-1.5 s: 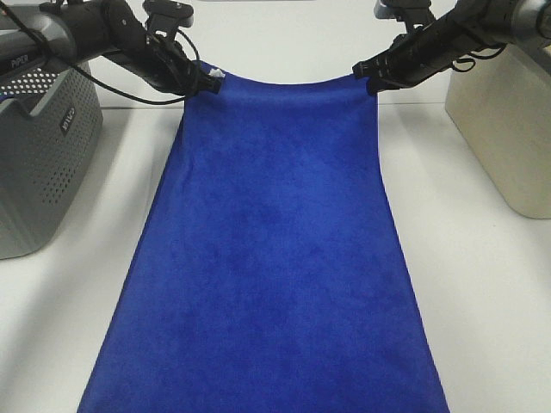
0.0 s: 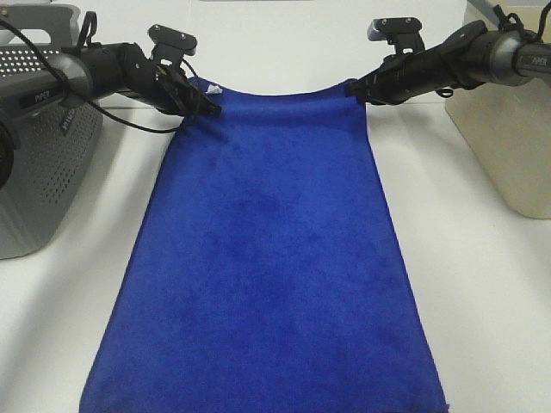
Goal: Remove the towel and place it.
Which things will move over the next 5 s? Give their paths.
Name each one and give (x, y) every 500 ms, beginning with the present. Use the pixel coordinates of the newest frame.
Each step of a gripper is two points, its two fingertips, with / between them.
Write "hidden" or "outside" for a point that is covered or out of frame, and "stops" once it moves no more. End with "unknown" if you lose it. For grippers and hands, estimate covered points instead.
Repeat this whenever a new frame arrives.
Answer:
left gripper: (220, 108)/(216, 114) (219, 106)/(214, 114) (211, 88)/(206, 98) (188, 61)/(168, 67) (137, 24)/(76, 12) (76, 7)/(10, 3) outside outside outside outside outside
right gripper: (346, 89)/(355, 96) (342, 97)/(359, 105) (343, 94)/(372, 96) (368, 69)/(410, 67) (435, 6)/(494, 5) outside (536, 48)/(549, 45) outside outside outside outside

